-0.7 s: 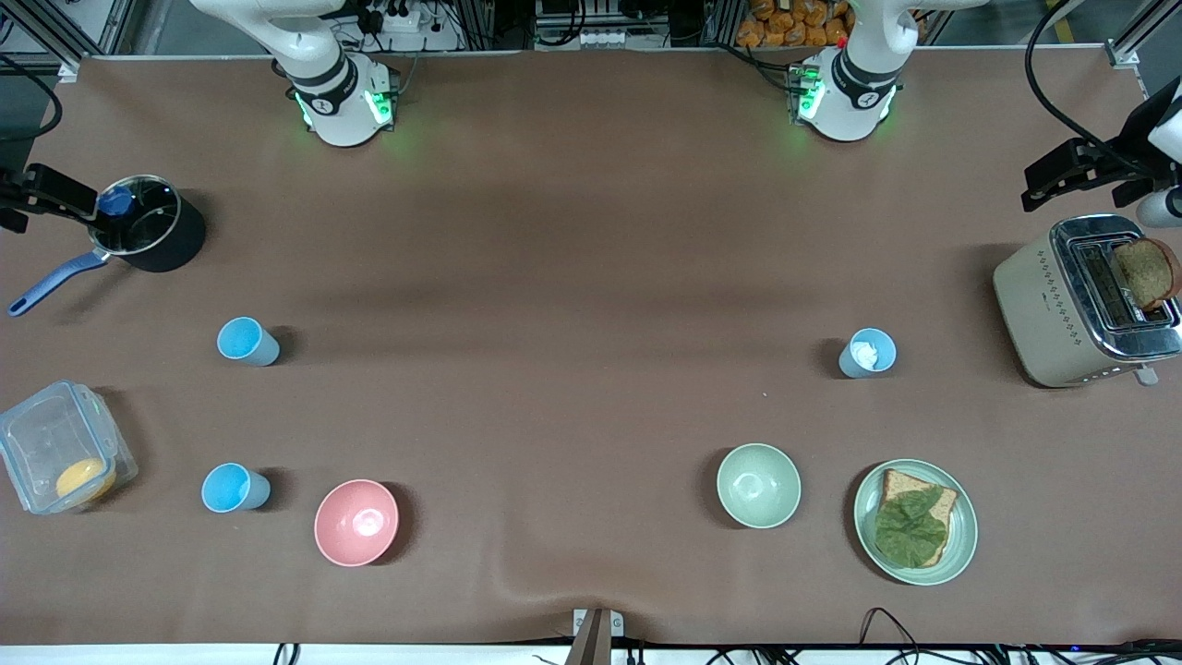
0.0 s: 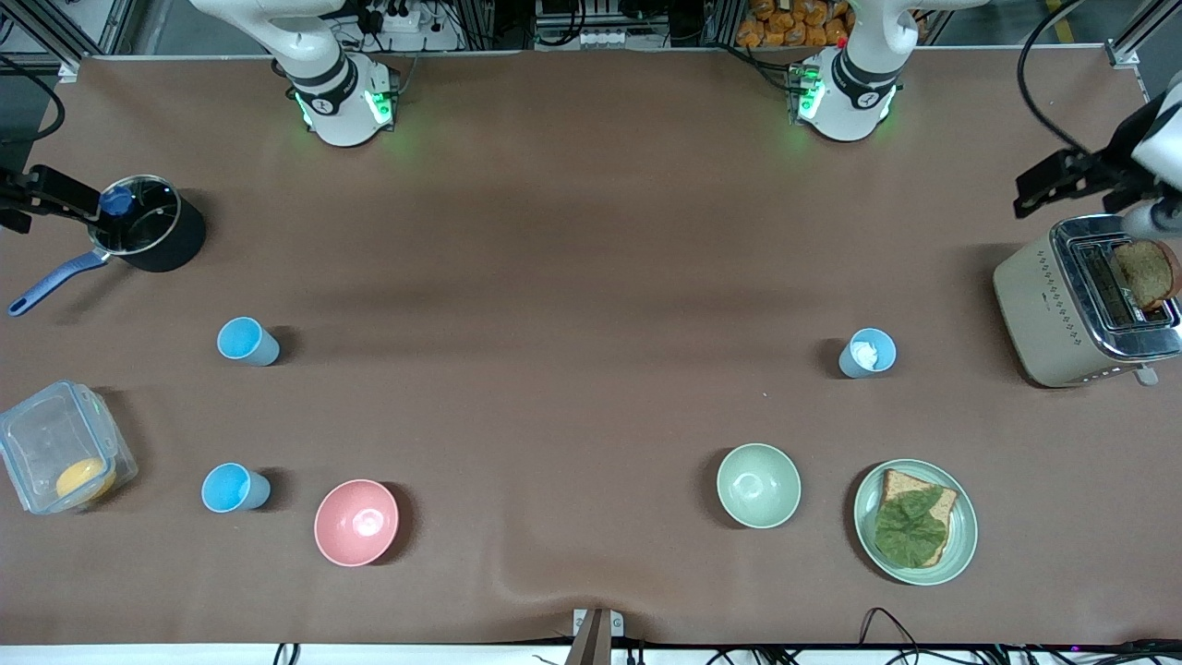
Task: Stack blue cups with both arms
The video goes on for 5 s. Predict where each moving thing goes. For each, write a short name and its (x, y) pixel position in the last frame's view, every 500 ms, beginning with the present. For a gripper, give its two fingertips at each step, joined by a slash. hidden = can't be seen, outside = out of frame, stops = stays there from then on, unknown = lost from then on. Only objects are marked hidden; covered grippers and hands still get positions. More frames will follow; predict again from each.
bright blue cup: (248, 342) (248, 342) (248, 342) (248, 342) (248, 342) (246, 342) (244, 343) (241, 343) (229, 329) (259, 309) (331, 297)
pale blue cup with white contents: (866, 353) (866, 353) (866, 353) (866, 353) (866, 353) (835, 346) (751, 327) (667, 308) (608, 299) (589, 298) (585, 296)
robot's left gripper: (1019, 214)/(1101, 210) (949, 302)/(1016, 299) (910, 340)/(967, 337) (876, 358)/(928, 357) (865, 356)/(906, 355) (863, 354)/(873, 354) (801, 345)/(803, 345) (685, 311)/(687, 311) (616, 297)/(618, 297) (603, 293)/(605, 293) (599, 293)/(608, 292)
robot's right gripper: (32, 226)/(108, 225) (90, 260)/(159, 258) (124, 329)/(185, 332) (136, 333)/(188, 340) (166, 342)/(215, 348) (203, 340)/(247, 346) (221, 340)/(241, 343) (228, 343)/(230, 343) (200, 327)/(202, 327) (237, 301)/(239, 301) (319, 284)/(321, 285)

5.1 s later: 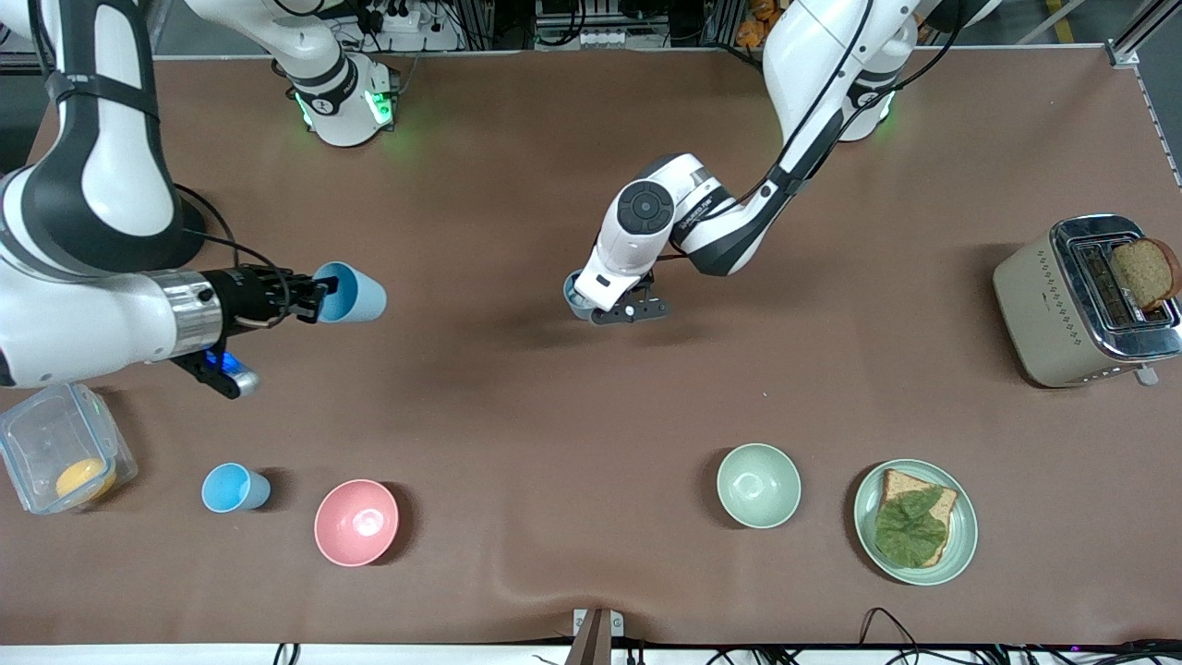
bright blue cup: (349, 294) (432, 287) (528, 278) (579, 274) (585, 278) stops
robot's left gripper: (594, 297)/(612, 294) (633, 302)/(689, 290) (771, 296)/(835, 281) (858, 283)/(923, 259) (949, 275)/(1017, 257) (1005, 250)/(1076, 233) (996, 240)/(1068, 224) (982, 238)/(1055, 224) (978, 238)/(1052, 224) (973, 237)/(1047, 224) (970, 229)/(1045, 220)
robot's right gripper: (335, 281)/(337, 282) (419, 273)/(421, 274) (529, 264)/(532, 266) (570, 262)/(571, 263) (573, 263)/(575, 265) (560, 261)/(581, 277) (440, 292)/(491, 310) (279, 306)/(337, 305) (130, 269)/(197, 261) (65, 229)/(142, 225) (64, 232)/(141, 230)

